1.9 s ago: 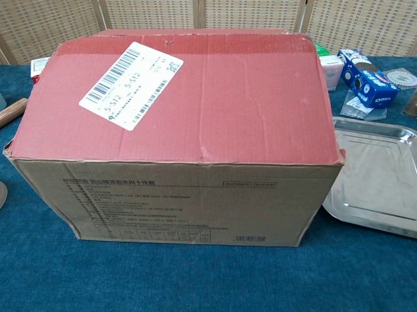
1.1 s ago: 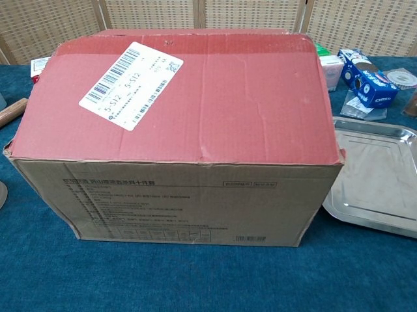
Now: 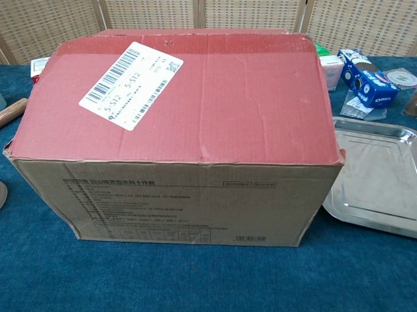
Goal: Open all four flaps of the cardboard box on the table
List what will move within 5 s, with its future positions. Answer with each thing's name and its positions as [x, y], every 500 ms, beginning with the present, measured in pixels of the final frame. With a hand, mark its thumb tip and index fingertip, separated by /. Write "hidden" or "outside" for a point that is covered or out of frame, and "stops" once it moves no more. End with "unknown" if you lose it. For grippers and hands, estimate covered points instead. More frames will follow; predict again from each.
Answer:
cardboard box with red flaps: [179, 138] [179, 138] [179, 138] [179, 129] [180, 124] [178, 150] [176, 169] stops
left robot hand: outside [0, 42]/[16, 27] [18, 56]/[59, 47] outside outside [34, 62]/[65, 0] [29, 68]/[71, 1] outside outside outside outside

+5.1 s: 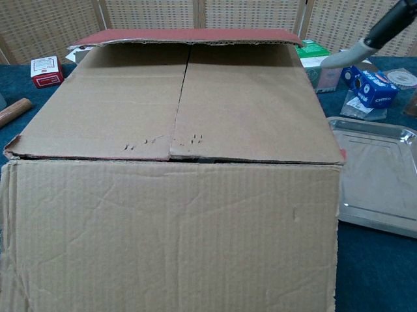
left robot hand: outside outside outside outside outside outside outside outside outside [113, 72]/[127, 0] [154, 86]/[167, 9]
right robot hand: [323, 64]/[319, 0] [268, 72]/[261, 0] [248, 17]/[244, 0] outside outside outside outside outside outside outside outside

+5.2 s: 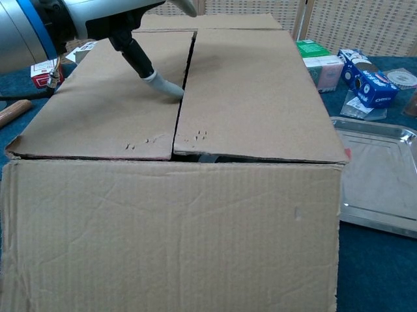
cardboard box with red flaps: [179, 165] [177, 165] [177, 165] [178, 164] [183, 161] [188, 162] [188, 165] [188, 165] [188, 165] [187, 165] [179, 164]
left robot hand: [182, 95]/[194, 14] [169, 89]/[178, 10] [184, 98]/[242, 2] [226, 42]/[276, 0] [255, 6]/[300, 0] outside [307, 36]/[339, 0] [238, 68]/[269, 31] [213, 91]/[234, 64] [205, 103]/[209, 77] [183, 92]/[180, 65]

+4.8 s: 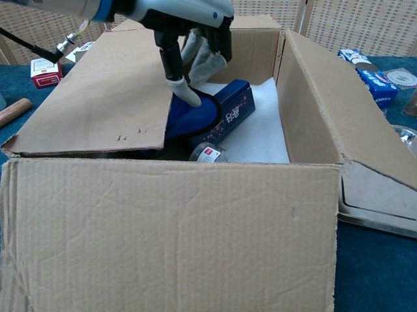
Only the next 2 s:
cardboard box with red flaps: [186, 164] [172, 163] [163, 160] stops
left robot hand: [197, 105]/[192, 80] [153, 69]/[151, 42] [68, 21]/[65, 0] outside outside

